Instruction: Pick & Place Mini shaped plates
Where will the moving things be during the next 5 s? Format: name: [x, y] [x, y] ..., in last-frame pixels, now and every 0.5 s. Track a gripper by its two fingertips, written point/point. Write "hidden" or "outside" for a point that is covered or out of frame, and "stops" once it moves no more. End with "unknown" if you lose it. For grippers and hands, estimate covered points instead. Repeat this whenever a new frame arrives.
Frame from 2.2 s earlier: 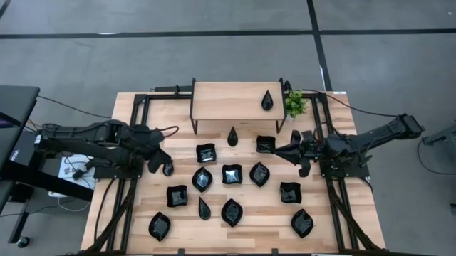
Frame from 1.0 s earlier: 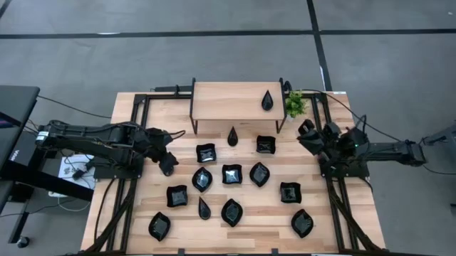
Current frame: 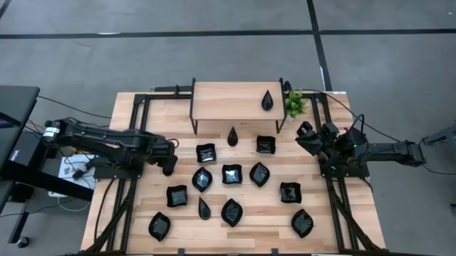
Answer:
black teardrop mini plate: [168, 167] [168, 167] [168, 167] [168, 167] [168, 167] [168, 167] [169, 167] [171, 166] [182, 159] [201, 149] [223, 137]
robot's left gripper: [159, 161]/[164, 163] [161, 164]/[165, 165] [164, 162]/[168, 163] [165, 160]/[168, 161] [166, 161]/[169, 162] [166, 161]/[169, 162] [167, 162]/[169, 162] [168, 162]/[169, 162] [180, 155]/[180, 155] [199, 145]/[199, 145] [224, 129]/[224, 129]
robot's right gripper: [296, 141]/[295, 139] [297, 141]/[295, 139] [297, 141]/[295, 139] [297, 141]/[295, 139] [297, 141]/[295, 139] [297, 140]/[295, 138] [297, 140]/[295, 138] [297, 140]/[295, 138] [298, 139]/[296, 137] [300, 127]/[299, 126] [295, 132]/[293, 130]

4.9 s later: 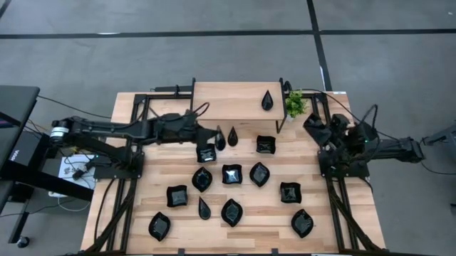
black teardrop mini plate: [220, 139] [234, 128] [235, 120] [234, 118] [234, 117] [234, 118] [234, 119] [234, 119] [234, 119] [234, 119] [231, 130]
robot's left gripper: [220, 131]/[220, 131] [234, 120]/[234, 120] [232, 113]/[232, 113] [230, 110]/[230, 110] [231, 110]/[231, 110] [232, 112]/[232, 112] stops
robot's right gripper: [302, 129]/[301, 126] [272, 133]/[272, 130] [248, 125]/[250, 122] [242, 118]/[245, 114] [239, 119]/[242, 112] [238, 115]/[242, 108] [236, 115]/[239, 109] stops

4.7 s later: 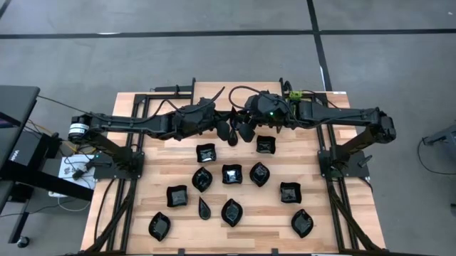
black teardrop mini plate: [234, 119] [229, 136] [224, 153] [222, 160] stops
robot's left gripper: [233, 113]/[233, 113] [231, 111]/[235, 114] [214, 111]/[217, 114] [199, 130]/[201, 133] [192, 133]/[195, 136] [185, 129]/[187, 131] [185, 129]/[187, 131] [191, 142]/[192, 144] [200, 179]/[201, 180] [212, 208]/[216, 208] [200, 215]/[205, 214]
robot's right gripper: [236, 114]/[237, 112] [236, 113]/[238, 111] [242, 133]/[243, 131] [236, 151]/[236, 150] [229, 161]/[229, 158] [226, 158]/[226, 155] [223, 161]/[223, 155] [223, 171]/[222, 166] [242, 159]/[241, 155] [255, 162]/[253, 157] [269, 168]/[266, 163]

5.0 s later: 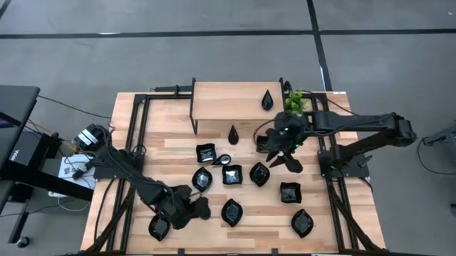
black teardrop mini plate: [204, 209] [204, 209] [204, 209] [204, 209] [204, 209] [206, 205] [207, 206] [215, 181] [223, 155] [230, 126] [230, 115]
robot's left gripper: [200, 215]/[205, 214] [199, 210]/[204, 209] [196, 207]/[201, 206] [197, 206]/[202, 206] [196, 206]/[201, 205] [196, 207]/[201, 206] [201, 204]/[201, 204] [203, 203]/[204, 203] [219, 153]/[219, 153] [227, 118]/[227, 118] [226, 109]/[226, 109]
robot's right gripper: [269, 168]/[266, 163] [271, 167]/[268, 162] [270, 168]/[267, 162] [269, 167]/[266, 162] [269, 167]/[266, 162] [269, 167]/[266, 162] [269, 167]/[266, 162] [269, 167]/[266, 162] [258, 163]/[255, 158] [245, 128]/[246, 122] [231, 111]/[234, 106]

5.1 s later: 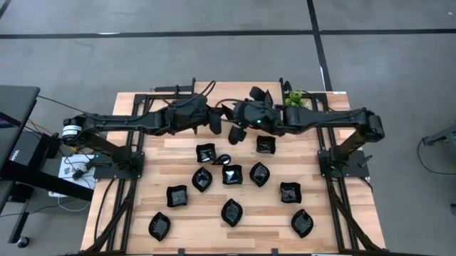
black teardrop mini plate: [230, 114] [228, 112] [228, 111] [228, 111] [229, 111] [230, 110] [245, 104] [267, 98] stops
robot's left gripper: [226, 109]/[226, 109] [224, 107]/[224, 107] [225, 108]/[225, 108] [225, 108]/[225, 108] [225, 108]/[225, 108] [224, 107]/[226, 109] [212, 103]/[216, 108] [208, 111]/[212, 116] [203, 112]/[206, 116] stops
robot's right gripper: [229, 111]/[232, 105] [228, 110]/[231, 104] [228, 107]/[231, 102] [229, 105]/[229, 104] [229, 105]/[229, 105] [229, 104]/[229, 104] [240, 99]/[240, 99] [257, 93]/[257, 93] [269, 92]/[269, 92] stops

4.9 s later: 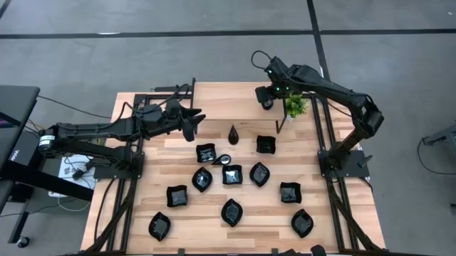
robot's left gripper: [202, 110]/[206, 115] [202, 110]/[206, 115] [202, 110]/[206, 115] [202, 109]/[206, 114] [202, 109]/[206, 114] [203, 111]/[206, 116] [215, 131]/[218, 137] [219, 151]/[221, 157] [211, 161]/[214, 165] [197, 143]/[200, 147] [187, 145]/[188, 149]
robot's right gripper: [268, 96]/[268, 96] [269, 95]/[269, 95] [269, 96]/[270, 96] [269, 97]/[270, 96] [266, 96]/[269, 95] [269, 98]/[271, 97] [284, 107]/[286, 106] [270, 142]/[271, 139] [260, 157]/[260, 154] [239, 161]/[239, 158] [226, 155]/[226, 153]

